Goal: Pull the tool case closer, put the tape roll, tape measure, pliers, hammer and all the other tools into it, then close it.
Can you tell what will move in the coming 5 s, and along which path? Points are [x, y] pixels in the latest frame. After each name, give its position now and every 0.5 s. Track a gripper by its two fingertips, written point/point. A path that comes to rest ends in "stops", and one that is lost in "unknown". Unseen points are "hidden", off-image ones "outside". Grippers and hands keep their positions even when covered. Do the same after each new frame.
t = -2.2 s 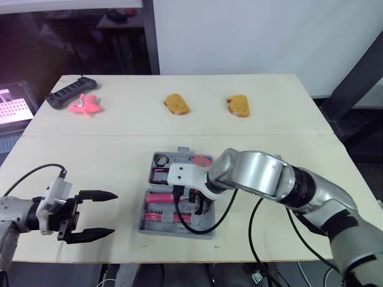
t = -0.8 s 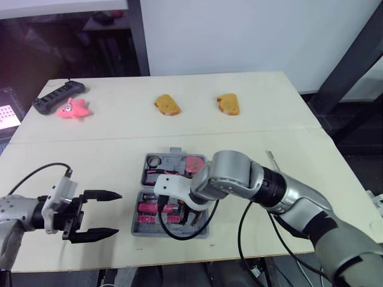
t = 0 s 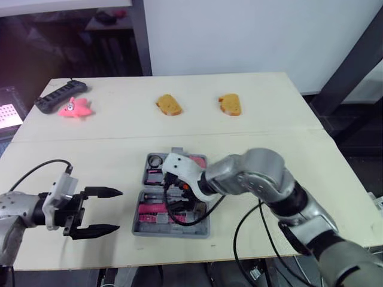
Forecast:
pink-handled hammer: [171, 209] [172, 209] [174, 209] [175, 209] [175, 209] [175, 209] [176, 209] [177, 208] stops
pink-handled screwdriver: hidden [286, 179] [288, 181] [288, 182] [288, 182] [288, 182] [288, 182] [290, 183] stops
grey tool case: [173, 195] [174, 195] [176, 194] [176, 195] [177, 195] [177, 195] [177, 195] [178, 195] stops
left gripper: [123, 193]/[120, 227] [124, 190]/[121, 222] [123, 190]/[121, 222] [124, 189]/[121, 221] [124, 190]/[122, 222] [124, 190]/[122, 222] [125, 192]/[123, 224] [93, 194]/[97, 222] [60, 196]/[69, 220] [46, 197]/[59, 218] [73, 193]/[84, 216]
right gripper: [168, 207]/[168, 204] [168, 205]/[169, 202] [170, 209]/[170, 206] [169, 211]/[170, 208] [163, 204]/[164, 201] [169, 207]/[170, 204] [171, 207]/[172, 204] [219, 211]/[226, 203] [270, 215]/[284, 202] [302, 214]/[319, 199] [295, 202]/[308, 193]

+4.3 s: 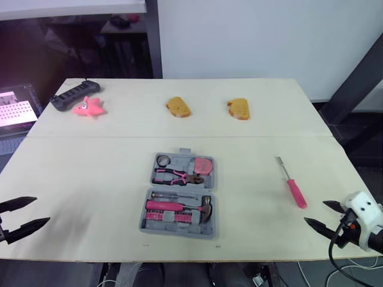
pink-handled screwdriver: [293, 184] [292, 184] [292, 184] [284, 186] [250, 198] [254, 218] [253, 218] [254, 218] [254, 218] [253, 213] [250, 203]
left gripper: [37, 198]/[50, 218] [64, 194]/[76, 217] [91, 191]/[102, 215] [115, 187]/[124, 214] [127, 186]/[133, 215] [136, 193]/[139, 225] [136, 195]/[139, 227] [138, 193]/[141, 227] [140, 191]/[142, 225] [141, 189]/[144, 223] [142, 187]/[146, 220]
right gripper: [304, 218]/[323, 202] [297, 206]/[312, 195] [291, 194]/[301, 188] [279, 187]/[285, 185] [246, 198]/[252, 197] [250, 213]/[256, 213] [233, 207]/[263, 207] [241, 198]/[267, 206] [246, 196]/[265, 204] [245, 201]/[256, 200] [242, 199]/[248, 194]

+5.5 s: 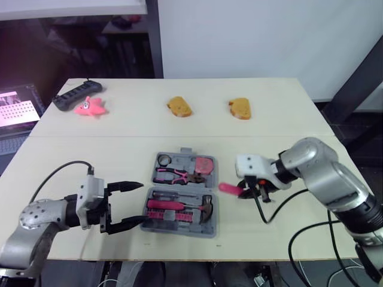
pink-handled screwdriver: [247, 194] [249, 196] [249, 197] [248, 197] [248, 197] [251, 197] [244, 196] [214, 185] [189, 192] [177, 215] [172, 226]
left gripper: [144, 185]/[148, 217] [144, 186]/[148, 218] [144, 186]/[148, 217] [144, 184]/[148, 214] [143, 182]/[147, 214] [142, 181]/[145, 213] [141, 179]/[145, 210] [136, 178]/[141, 208] [128, 182]/[133, 213] [121, 194]/[124, 227] [118, 202]/[116, 239]
right gripper: [238, 196]/[241, 187] [241, 192]/[246, 187] [237, 192]/[254, 187] [234, 200]/[257, 193] [235, 200]/[257, 195] [243, 196]/[256, 193] [240, 196]/[247, 194] [211, 187]/[215, 183] [189, 196]/[191, 191] [178, 218]/[180, 213] [173, 228]/[175, 222]

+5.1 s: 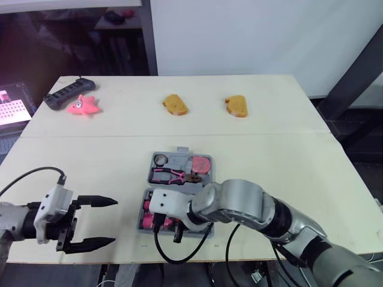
left gripper: [118, 203]/[116, 239] [120, 202]/[118, 239] [120, 203]/[119, 239] [120, 201]/[119, 237] [120, 200]/[119, 236] [119, 201]/[119, 237] [119, 200]/[119, 236] [122, 195]/[121, 227] [132, 179]/[131, 193] [141, 174]/[140, 176] [149, 186]/[148, 187]
right gripper: [174, 227]/[175, 221] [169, 229]/[171, 224] [168, 233]/[171, 220] [165, 226]/[166, 220] [163, 223]/[164, 220] [164, 226]/[165, 223] [164, 226]/[165, 223] [171, 222]/[172, 219] [207, 201]/[209, 198] [224, 189]/[226, 187] [212, 192]/[214, 190]

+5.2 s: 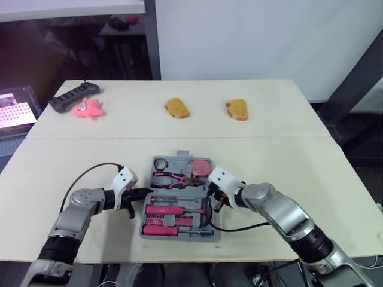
pink-handled hammer: [179, 211] [174, 230] [174, 230] [174, 229] [174, 229] [173, 229] stops
pink-handled screwdriver: [174, 231] [171, 253] [170, 253] [169, 252] [169, 252] [167, 252] stops
grey tool case: [180, 198] [174, 216] [176, 215] [177, 214] [175, 214] [173, 215] stops
left gripper: [153, 190]/[151, 192] [144, 212]/[142, 213] [146, 208]/[145, 210] [148, 205]/[146, 207] [147, 205]/[145, 207] [145, 206]/[143, 208] [140, 209]/[139, 211] [134, 221]/[133, 224] [153, 236]/[151, 239] stops
right gripper: [208, 194]/[209, 191] [202, 207]/[203, 205] [204, 209]/[205, 207] [205, 210]/[206, 207] [205, 210]/[206, 207] [205, 209]/[206, 207] [207, 205]/[208, 203] [222, 190]/[225, 187] [210, 190]/[216, 184] [204, 186]/[209, 188] [193, 178]/[200, 183]

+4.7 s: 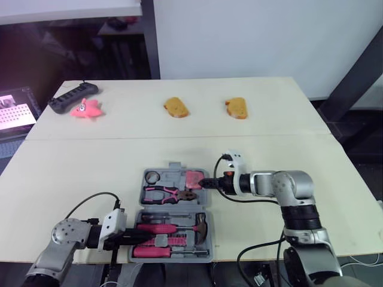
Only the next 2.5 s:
grey tool case: [172, 215] [170, 214] [170, 214] [169, 215] [170, 223] [172, 231]
left gripper: [156, 234]/[154, 237] [154, 235]/[152, 237] [153, 235]/[152, 237] [144, 221]/[143, 223] [128, 211]/[126, 213] [110, 203]/[109, 205]
right gripper: [199, 182]/[205, 186] [190, 176]/[198, 181] [189, 174]/[196, 178] [191, 181]/[197, 180] [210, 198]/[215, 184] [234, 216]/[238, 187]

